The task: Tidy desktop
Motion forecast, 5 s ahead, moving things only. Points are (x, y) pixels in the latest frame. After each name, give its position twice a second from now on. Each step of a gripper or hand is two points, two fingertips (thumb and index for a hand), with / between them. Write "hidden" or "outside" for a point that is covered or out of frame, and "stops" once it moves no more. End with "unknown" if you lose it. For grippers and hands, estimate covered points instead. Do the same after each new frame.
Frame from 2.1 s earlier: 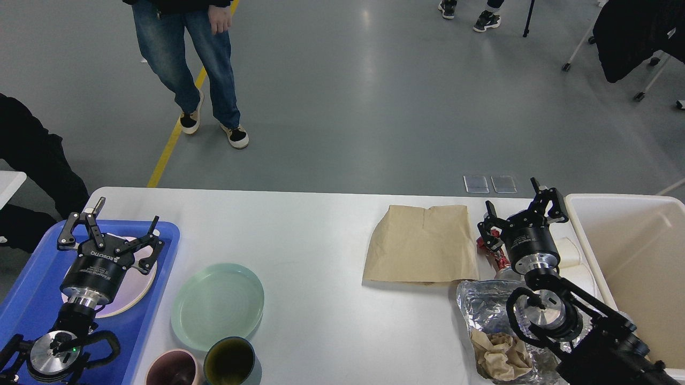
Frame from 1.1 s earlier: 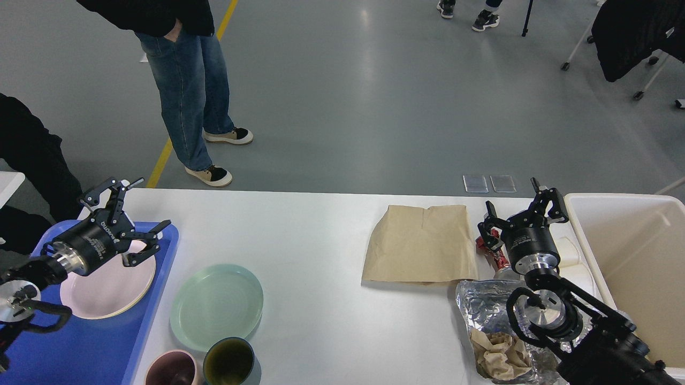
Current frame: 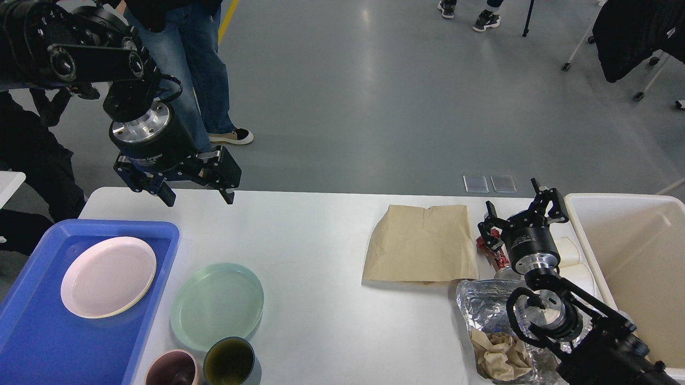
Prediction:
pink mug: (174, 373) (174, 373) (174, 373) (174, 373) (174, 373) (174, 373) (173, 374) (152, 368) (101, 314) (101, 242) (42, 263)
human hand on the left: outside outside outside outside (59, 1)/(63, 7) (56, 1)/(59, 7) (52, 0)/(57, 4) (47, 17)/(50, 23) (20, 93)/(18, 104) outside outside
robot's left gripper: (229, 198)/(174, 198) (201, 231)/(130, 232) (180, 239)/(111, 250) (187, 315)/(133, 313) (153, 368)/(105, 365) (172, 378)/(147, 377) (158, 382)/(158, 382) (130, 384)/(130, 384) (64, 306)/(64, 306) (84, 240)/(84, 240) (9, 271)/(8, 271)

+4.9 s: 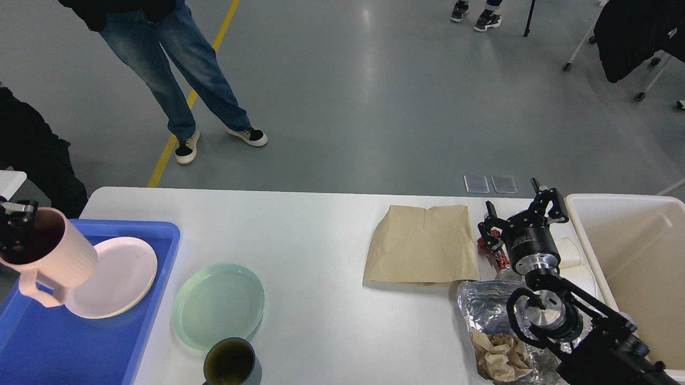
pink mug: (47, 253) (13, 319) (2, 337) (1, 340) (12, 343) (17, 347) stops
robot's left gripper: (17, 260)/(16, 260) outside outside outside outside outside outside (101, 146)/(35, 150) (176, 203)/(103, 208) (193, 219)/(122, 224) (211, 325)/(155, 325)

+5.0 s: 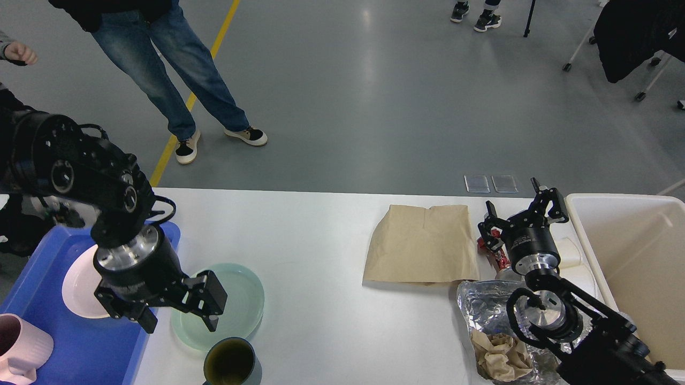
dark teal mug: (232, 365) (232, 365) (232, 365) (226, 365) (222, 366) (195, 332) (170, 266) (120, 264) (72, 324) (70, 343) (98, 344)
human hand on the left: (31, 50)/(36, 60) outside outside outside (51, 2)/(57, 9) outside outside outside outside outside outside
robot's left gripper: (211, 327)/(156, 326) (221, 352)/(174, 350) (232, 370)/(196, 367) (208, 369)/(199, 368) (204, 371)/(204, 371) (178, 340)/(178, 340) (156, 265)/(156, 265) (102, 264)/(102, 264) (52, 335)/(52, 335) (51, 351)/(51, 351) (85, 342)/(36, 360)

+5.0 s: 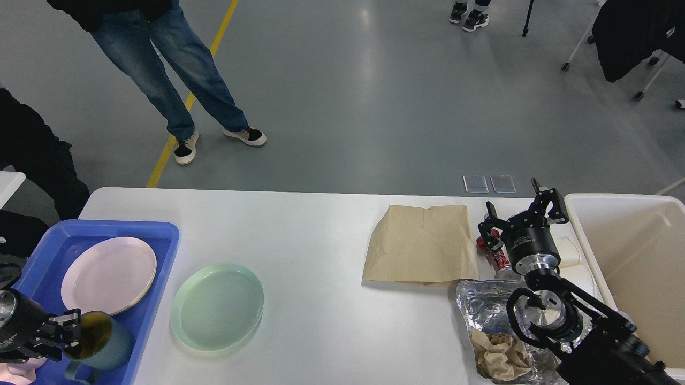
robot's left gripper: (85, 341)/(35, 360) (39, 327)/outside (56, 247)/outside (177, 160)/(103, 162) (195, 181)/(126, 180) (190, 238)/(134, 248) (192, 270)/(154, 300) (194, 321)/(163, 358) (198, 324)/(177, 352) (191, 344)/(181, 358) (193, 351)/(190, 356)

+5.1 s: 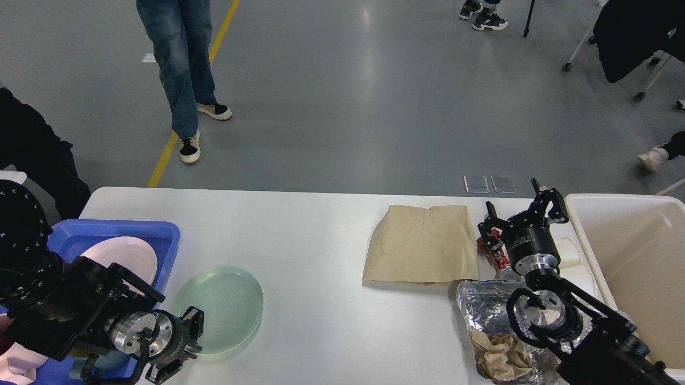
light green plate: (216, 310) (219, 305) (217, 270) (215, 197) (228, 172) (155, 190) (90, 233) (85, 255) (97, 268) (108, 276) (107, 276)
robot's left gripper: (192, 353)/(192, 354) (193, 348)/(193, 348) (182, 304)/(182, 304) (176, 222)/(176, 222) (169, 189)/(169, 189) (93, 194)/(93, 194) (34, 264)/(34, 264) (36, 288)/(35, 288) (57, 288)/(44, 298) (62, 266)/(19, 297) (57, 155)/(33, 195)

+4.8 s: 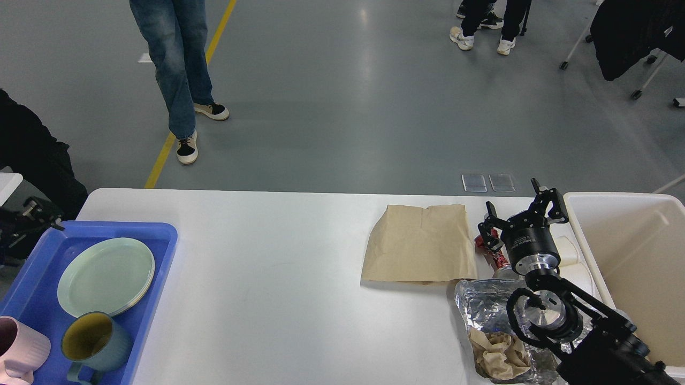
robot's left gripper: (51, 223)/(9, 256) (81, 97)/(85, 144) (118, 127)/(158, 156) (113, 142)/(161, 162) (101, 144)/(152, 158) (127, 154)/(175, 168) (136, 177)/(183, 189) stops
robot's right gripper: (531, 174)/(490, 196) (531, 174)/(490, 196) (531, 174)/(490, 195) (531, 174)/(490, 196) (531, 174)/(490, 195) (531, 174)/(490, 196) (532, 174)/(491, 195) (531, 174)/(490, 195) (531, 174)/(490, 195) (555, 162)/(511, 182) (570, 169)/(525, 187)

